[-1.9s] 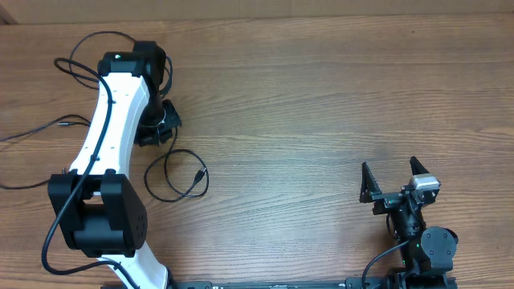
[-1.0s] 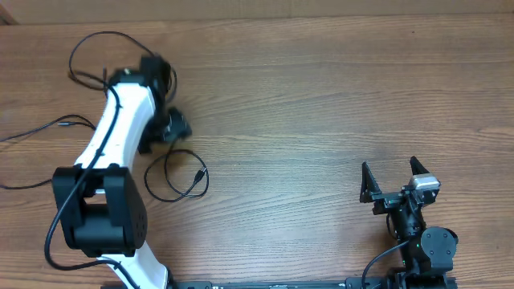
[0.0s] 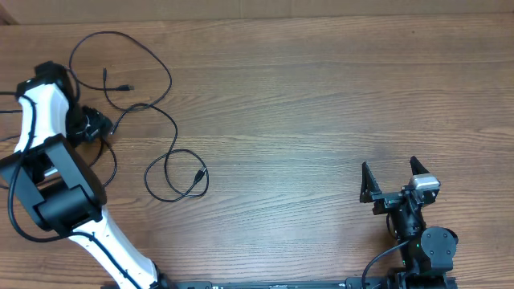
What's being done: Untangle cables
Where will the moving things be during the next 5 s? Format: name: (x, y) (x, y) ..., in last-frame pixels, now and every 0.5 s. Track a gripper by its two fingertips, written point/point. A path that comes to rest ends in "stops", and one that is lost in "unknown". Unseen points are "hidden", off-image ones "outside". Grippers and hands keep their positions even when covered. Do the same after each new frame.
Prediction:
short black USB cable: (120, 72) (120, 72) (120, 72) (120, 72) (120, 72) (120, 72) (109, 71) (98, 71) stops
black cable with silver plug: (62, 155) (62, 155) (51, 163) (45, 169) stops
robot's left gripper: (82, 156)/(106, 135) (91, 152)/(108, 138) (83, 149)/(86, 147) (61, 154)/(81, 139) (123, 93)/(144, 83) (153, 87)/(177, 84) (148, 91)/(148, 91) (102, 93)/(110, 89) (113, 84)/(138, 68) (177, 96)/(211, 78) (218, 110)/(257, 106)

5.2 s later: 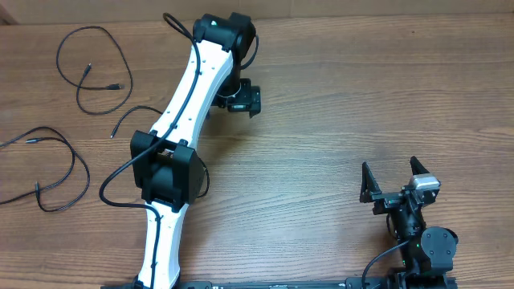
black cable with coiled end: (165, 156) (165, 156) (165, 156) (165, 156) (165, 156) (163, 156) (157, 155) (151, 155) stops
robot's left gripper: (209, 119)/(249, 117) (170, 140)/(208, 132) (135, 144)/(178, 128) (136, 166)/(173, 148) (152, 168)/(181, 155) (161, 168)/(177, 161) (151, 158)/(151, 158) (141, 150)/(151, 142) (158, 135)/(195, 115) (161, 154)/(208, 139) (156, 221)/(201, 205)

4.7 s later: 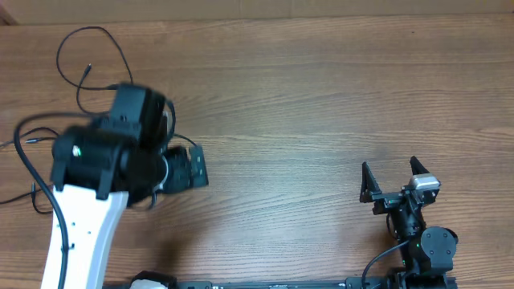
robot's left gripper: (157, 190)/(204, 175) (159, 227)/(201, 212) (161, 228)/(203, 211) (163, 227)/(205, 211) (165, 226)/(206, 210) (161, 225)/(203, 209) (153, 227)/(184, 215) (149, 190)/(189, 177) (157, 171)/(194, 165) (135, 165)/(178, 161) (135, 173)/(176, 167)

